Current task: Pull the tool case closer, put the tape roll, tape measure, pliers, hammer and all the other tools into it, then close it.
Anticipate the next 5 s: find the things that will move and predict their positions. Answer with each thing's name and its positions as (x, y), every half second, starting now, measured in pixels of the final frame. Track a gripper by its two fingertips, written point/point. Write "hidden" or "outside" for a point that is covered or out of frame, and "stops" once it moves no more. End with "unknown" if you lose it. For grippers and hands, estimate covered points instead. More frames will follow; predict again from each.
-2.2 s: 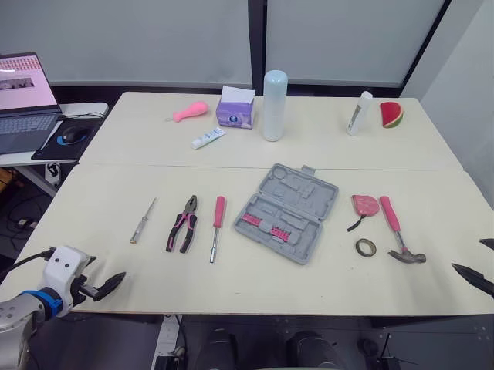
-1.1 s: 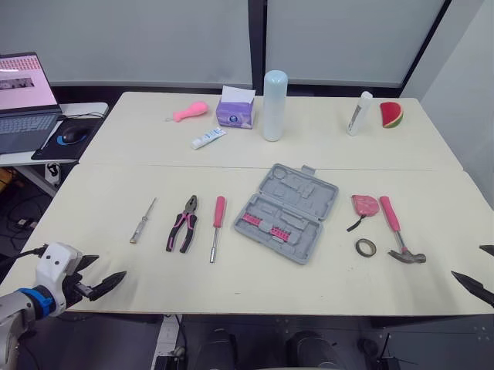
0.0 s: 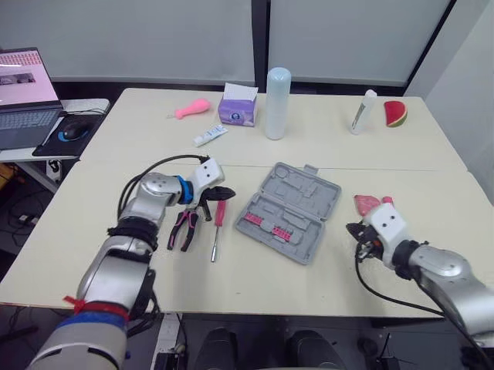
grey plastic tool case: (286, 213) (286, 210) (286, 211) (287, 216) (287, 223) (287, 239) (288, 257) (290, 265) (291, 269) stops
left gripper: (235, 192)/(235, 194) (248, 191)/(249, 193) (250, 194)/(250, 196) (251, 201)/(253, 204) (253, 210)/(255, 212) (251, 228)/(252, 230) (249, 248)/(249, 250) (250, 256)/(250, 258) (251, 258)/(250, 261) stops
right gripper: (346, 226)/(350, 224) (326, 223)/(328, 220) (321, 218)/(324, 216) (321, 222)/(323, 219) (322, 227)/(324, 225) (322, 239)/(324, 237) (323, 252)/(325, 250) (325, 257)/(326, 255) (326, 261)/(327, 259) stops

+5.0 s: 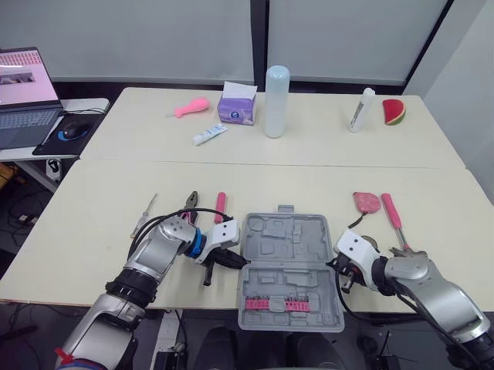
left gripper: (250, 261)/(249, 263) (218, 232)/(218, 234) (111, 251)/(127, 257) (95, 265)/(125, 274) (153, 251)/(172, 275) (211, 237)/(219, 276) (234, 235)/(236, 277) (247, 235)/(247, 279) (252, 232)/(251, 275) stops
right gripper: (325, 264)/(326, 261) (373, 248)/(375, 246) (447, 259)/(449, 256) (428, 281)/(453, 266) (409, 278)/(428, 259) (390, 274)/(403, 252) (375, 267)/(385, 248) (361, 258)/(369, 244) (356, 254)/(364, 243) (356, 252)/(363, 244) (361, 253)/(365, 248)

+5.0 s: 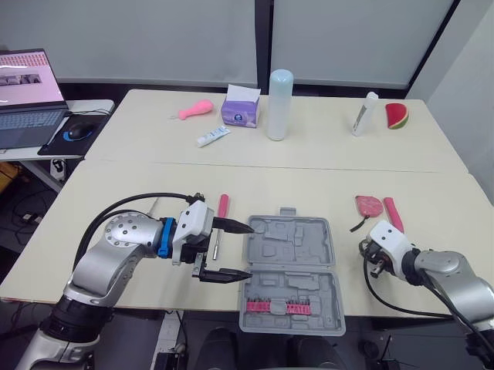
black tape roll: (368, 247) (303, 227) (260, 218) (255, 222) stops
left gripper: (255, 231)/(253, 275) (226, 222)/(230, 260) (209, 216)/(215, 252) (208, 217)/(214, 253) (209, 218)/(215, 254) (210, 217)/(217, 253) (209, 217)/(215, 252) (208, 217)/(214, 252) (194, 213)/(205, 246) (136, 230)/(159, 249) (113, 244)/(141, 257)
right gripper: (361, 253)/(365, 248) (296, 233)/(300, 228) (254, 224)/(258, 219) (249, 227)/(253, 223) (249, 228)/(253, 222) (248, 226)/(253, 217) (247, 223)/(249, 217) (248, 224)/(250, 221) (256, 212)/(258, 208) (345, 225)/(350, 221) (402, 254)/(420, 247)

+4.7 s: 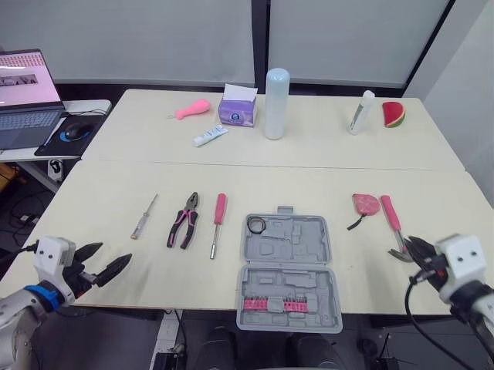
pink tape measure: (366, 205) (366, 205) (366, 205) (366, 205) (366, 205) (366, 205) (366, 218) (365, 249) (361, 276) (360, 283) (360, 284)
left gripper: (103, 243)/(132, 254) (119, 245)/(147, 259) (163, 231)/(185, 255) (222, 209)/(234, 246) (239, 211)/(247, 251) (250, 213)/(257, 255) (247, 226)/(249, 269) (244, 242)/(241, 288) (248, 247)/(243, 294) (251, 247)/(248, 293) (252, 245)/(249, 291)
right gripper: (402, 240)/(408, 236) (403, 263)/(427, 254) (383, 257)/(417, 249) (352, 225)/(381, 223) (352, 220)/(374, 219) (354, 219)/(366, 218) (361, 234)/(365, 233) (361, 267)/(365, 266) (358, 296)/(362, 295) (356, 311)/(363, 307) (364, 320)/(373, 292)

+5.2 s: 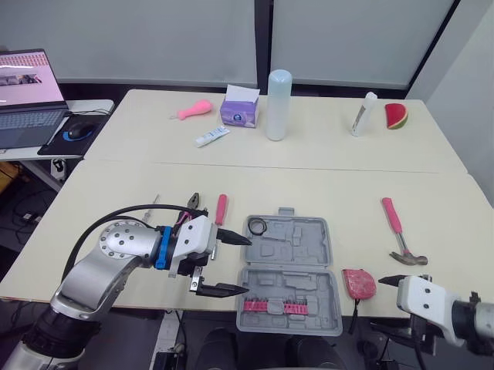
pink tape measure: (360, 284) (360, 284) (360, 284) (360, 284) (358, 277) (356, 247) (341, 240) (326, 234) (311, 227) stops
left gripper: (252, 244)/(249, 290) (258, 249)/(253, 297) (266, 251)/(260, 300) (268, 253)/(263, 301) (266, 249)/(262, 296) (257, 233)/(259, 275) (256, 231)/(259, 272) (255, 229)/(260, 269) stops
right gripper: (370, 324)/(378, 281) (368, 311)/(363, 271) (367, 303)/(361, 265) (362, 299)/(356, 264) (358, 292)/(356, 262) (352, 263)/(356, 233) (339, 255)/(340, 227) (326, 246)/(323, 221) (313, 238)/(307, 215) (313, 238)/(305, 213) (310, 234)/(302, 203)

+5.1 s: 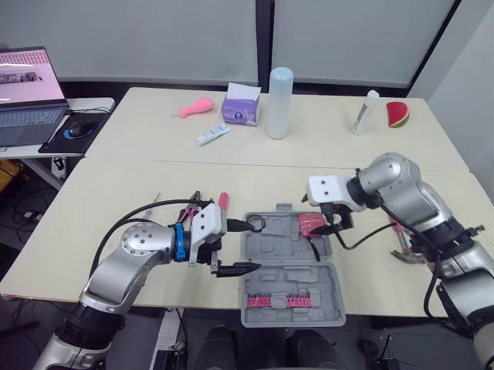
left gripper: (255, 227)/(262, 265) (256, 225)/(262, 263) (256, 223)/(263, 261) (255, 221)/(262, 259) (254, 219)/(261, 256) (251, 217)/(260, 254) (240, 217)/(250, 252) (193, 228)/(210, 253) (146, 238)/(169, 255) (108, 248)/(137, 257) (103, 257)/(134, 264)
right gripper: (309, 233)/(302, 201) (310, 227)/(307, 209) (310, 225)/(310, 216) (310, 226)/(310, 217) (310, 226)/(310, 218) (310, 227)/(308, 220) (312, 230)/(313, 222) (350, 244)/(357, 236) (388, 257)/(401, 250) (417, 271)/(439, 262) (416, 282)/(453, 268)

